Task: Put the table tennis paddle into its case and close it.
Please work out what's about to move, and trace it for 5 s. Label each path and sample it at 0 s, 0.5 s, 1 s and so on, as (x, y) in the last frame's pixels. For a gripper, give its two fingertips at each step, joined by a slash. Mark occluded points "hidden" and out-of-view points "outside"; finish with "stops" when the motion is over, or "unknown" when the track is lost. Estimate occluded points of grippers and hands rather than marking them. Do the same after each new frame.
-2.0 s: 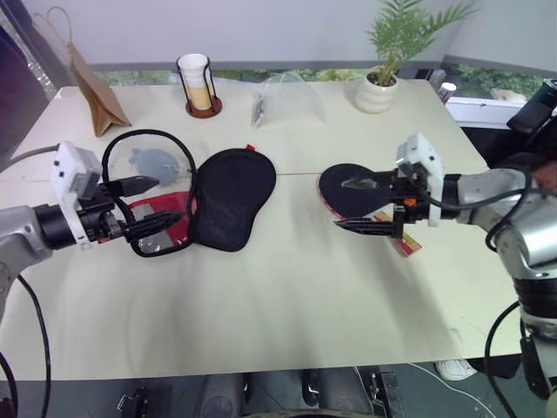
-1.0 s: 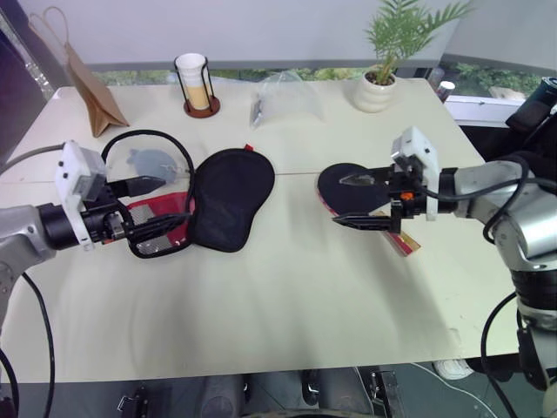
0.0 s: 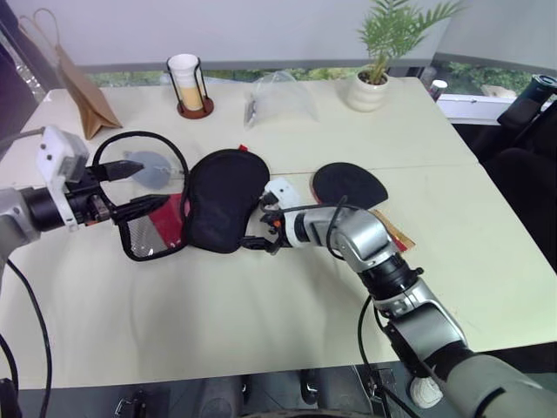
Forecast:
black table tennis paddle: (357, 198) (347, 196) (347, 196) (359, 198) (359, 198) (359, 197) (360, 195) (360, 195) (359, 197) (312, 183) (291, 206)
black and red paddle case: (184, 197) (173, 200) (166, 211) (207, 245) (233, 268) (241, 262) stops
blue plush whale keychain: (149, 170) (136, 173) (136, 173) (160, 192) (178, 217) stops
left gripper: (144, 165)/(171, 197) (146, 190)/(167, 227) (134, 183)/(157, 221) (143, 174)/(165, 211) (148, 176)/(170, 212) (153, 175)/(175, 211) (159, 172)/(180, 208) (164, 171)/(184, 206) (163, 171)/(183, 206) (167, 160)/(186, 194) (180, 155)/(198, 191)
right gripper: (252, 209)/(238, 242) (231, 209)/(220, 235) (231, 224)/(229, 230) (289, 245)/(287, 250) (312, 241)/(310, 246) (333, 221)/(327, 232) (367, 199)/(350, 223) (386, 212)/(369, 230) (386, 217)/(378, 224) (342, 205)/(334, 212) (324, 231)/(319, 239)

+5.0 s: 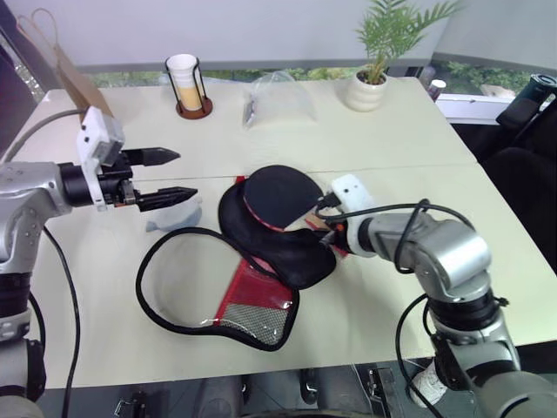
black table tennis paddle: (291, 206) (271, 219) (271, 220) (272, 220) (273, 220) (275, 218) (283, 214) (287, 213) (284, 213) (281, 216) (277, 234)
black and red paddle case: (241, 263) (241, 263) (241, 263) (241, 263) (244, 262) (250, 258) (286, 234) (294, 226) (292, 226) (288, 228) (281, 247)
blue plush whale keychain: (179, 214) (179, 214) (179, 214) (179, 214) (181, 214) (185, 214) (198, 220) stops
left gripper: (180, 155)/(198, 191) (182, 158)/(198, 192) (181, 164)/(197, 199) (144, 192)/(156, 230) (142, 214)/(153, 253) (194, 241)/(198, 283) (231, 201)/(245, 234) (244, 195)/(259, 222) (216, 182)/(232, 211) (201, 171)/(220, 200) (195, 165)/(216, 193)
right gripper: (324, 231)/(319, 239) (307, 244)/(302, 253) (308, 219)/(290, 242) (325, 187)/(305, 221) (328, 172)/(311, 208) (336, 171)/(317, 206) (378, 152)/(353, 187) (401, 167)/(378, 198) (352, 209)/(338, 225) (330, 231)/(323, 243) (315, 264)/(311, 272)

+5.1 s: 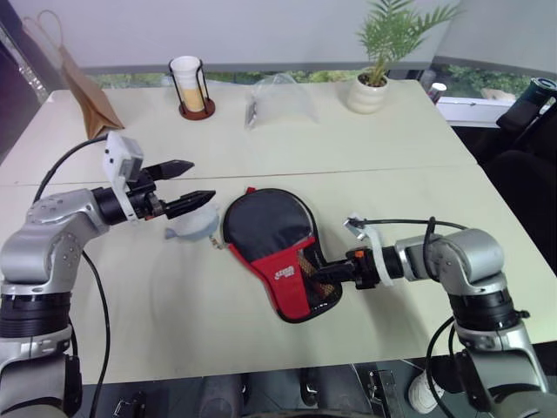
black table tennis paddle: (277, 239) (285, 226) (292, 240) stops
black and red paddle case: (279, 252) (282, 239) (290, 258) stops
blue plush whale keychain: (195, 222) (195, 222) (195, 222) (195, 222) (195, 222) (195, 222) (195, 222) (196, 221) (205, 205) (224, 183) (259, 163)
left gripper: (194, 164)/(216, 192) (196, 158)/(218, 185) (201, 159)/(221, 186) (201, 167)/(220, 195) (196, 172)/(214, 203) (189, 180)/(204, 216) (183, 190)/(194, 227) (194, 203)/(202, 238) (208, 195)/(213, 218) (225, 181)/(228, 189) (261, 160)/(265, 167)
right gripper: (312, 271)/(309, 278) (298, 269)/(295, 274) (303, 290)/(299, 294) (334, 270)/(321, 280) (343, 226)/(320, 249) (289, 202)/(279, 239) (279, 221)/(273, 256) stops

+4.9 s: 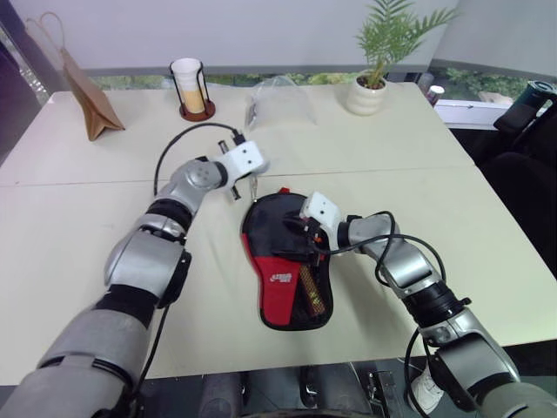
blue plush whale keychain: (252, 164) (288, 161) (306, 166) (317, 172) (329, 178) (332, 178) (332, 178) (332, 178) (332, 178) (333, 177) (359, 196)
left gripper: (253, 160)/(258, 168) (291, 157)/(295, 164) (299, 146)/(309, 156) (299, 130)/(317, 144) (298, 114)/(324, 132) (272, 161)/(284, 193) (289, 198)/(292, 235) (301, 208)/(303, 243) stops
right gripper: (281, 220)/(272, 253) (284, 225)/(275, 259) (282, 225)/(274, 259) (281, 225)/(273, 259) (279, 225)/(272, 259) (307, 205)/(296, 241) (345, 167)/(326, 200) (349, 150)/(329, 176) (332, 163)/(320, 185) (332, 173)/(326, 179) (358, 193)/(353, 200)

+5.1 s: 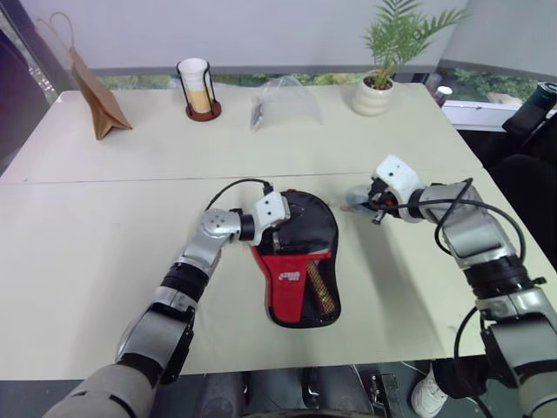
black table tennis paddle: (296, 239) (299, 239) (301, 239) (305, 242) stops
black and red paddle case: (295, 256) (299, 257) (300, 257) (303, 259) (302, 259) (302, 259) (304, 261) stops
blue plush whale keychain: (365, 199) (372, 224) (376, 256) (380, 270) (364, 271) (362, 279) (371, 288) (371, 293) (375, 288) (380, 308) (379, 316)
right gripper: (364, 197)/(359, 204) (372, 222)/(368, 229) (377, 253)/(374, 261) (380, 265)/(378, 275) (365, 264)/(363, 277) (362, 270)/(362, 284) (370, 279)/(372, 293) (369, 284)/(371, 299) (370, 282)/(368, 295) (373, 305)/(368, 317) (378, 293)/(372, 313)

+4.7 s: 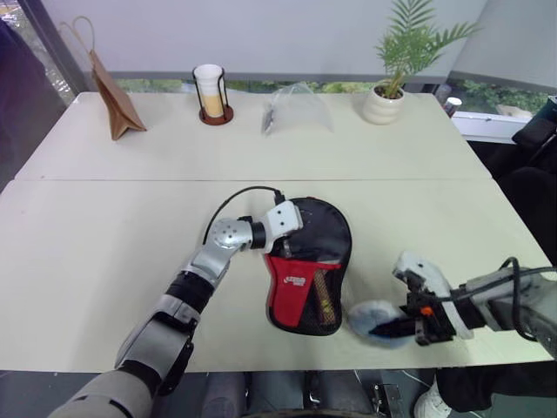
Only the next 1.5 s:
blue plush whale keychain: (379, 323) (378, 311) (377, 300) (377, 293)
left gripper: (314, 214)/(316, 249) (297, 204)/(304, 237) (279, 193)/(292, 224) (250, 180)/(266, 209)
right gripper: (373, 320)/(368, 333) (381, 276)/(375, 299) (389, 232)/(382, 266) (393, 197)/(384, 238)

